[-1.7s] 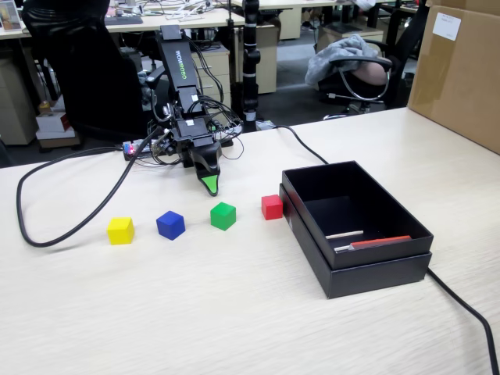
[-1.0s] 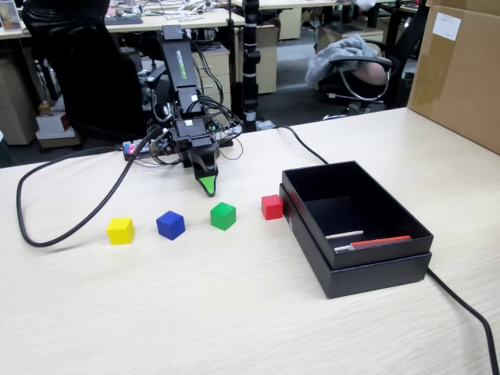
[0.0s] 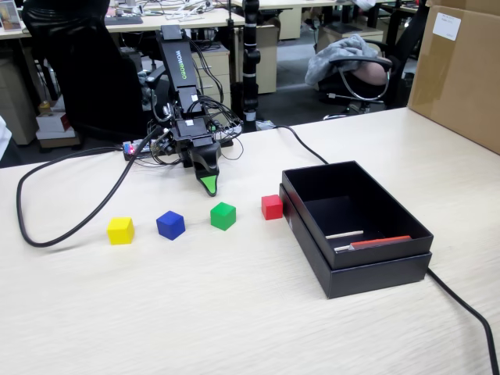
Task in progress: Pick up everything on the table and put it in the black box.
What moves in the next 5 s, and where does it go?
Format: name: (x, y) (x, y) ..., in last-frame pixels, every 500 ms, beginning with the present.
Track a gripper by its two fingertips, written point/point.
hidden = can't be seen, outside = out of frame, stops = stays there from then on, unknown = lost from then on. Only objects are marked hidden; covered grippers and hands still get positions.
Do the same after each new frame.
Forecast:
yellow cube: (120, 231) (120, 231) (120, 231) (120, 231) (120, 231) (120, 231) (120, 231) (120, 231) (131, 220) (208, 184) (301, 169)
black robot gripper: (213, 195)/(212, 173) (213, 195)/(212, 173) (213, 195)/(212, 173) (208, 185)/(208, 174) (201, 173)/(202, 175) (173, 173)/(173, 180) (143, 199)/(129, 219) (124, 220)/(106, 244) (133, 218)/(124, 235) (204, 187)/(208, 196) (290, 175)/(310, 178)

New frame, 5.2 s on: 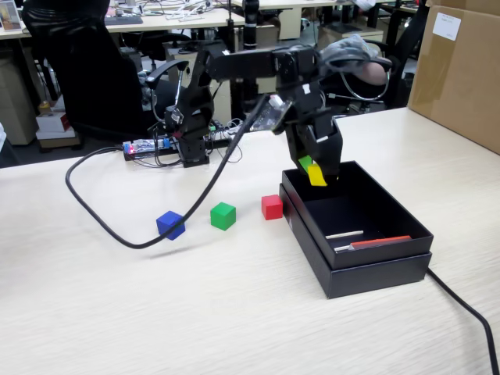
yellow cube: (322, 173) (324, 217) stops
blue cube: (170, 225) (170, 225) (170, 225) (170, 225) (170, 225) (170, 225) (222, 194) (274, 163) (329, 162) (327, 206) (328, 207)
black robot gripper: (312, 177)/(334, 180) (311, 209)/(341, 205) (285, 152)/(315, 138) (188, 174)/(201, 185) (169, 209)/(176, 232) (170, 223)/(177, 247) (217, 197)/(229, 211) (265, 172)/(281, 176) (317, 173)/(340, 171) (312, 205)/(338, 209) (295, 175)/(323, 170)

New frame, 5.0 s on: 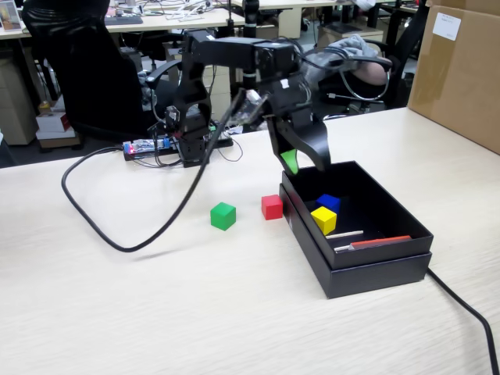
green cube: (223, 216) (223, 216) (223, 216) (223, 217) (227, 209) (317, 169) (328, 192) stops
black robot gripper: (295, 175)/(323, 170) (223, 185)/(241, 194) (219, 200)/(237, 215) (218, 214)/(233, 230) (222, 213)/(232, 222) (308, 170)/(331, 171) (317, 189)/(342, 195) (284, 168)/(305, 167) (264, 175)/(284, 180) (258, 197)/(275, 215) (264, 205)/(270, 221)

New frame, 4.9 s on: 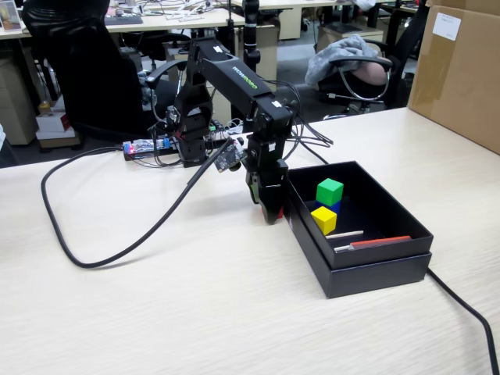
red cube: (272, 207) (272, 198) (309, 191) (331, 192) (330, 201) stops
black robot gripper: (264, 205)/(271, 223) (263, 202)/(268, 213) (296, 196)/(308, 204) (316, 198)/(332, 204) (313, 198)/(334, 201) (285, 158)/(307, 139) (231, 164)/(237, 149) (210, 184)/(209, 166) (208, 194)/(206, 172) (209, 197)/(209, 173) (212, 196)/(213, 173)

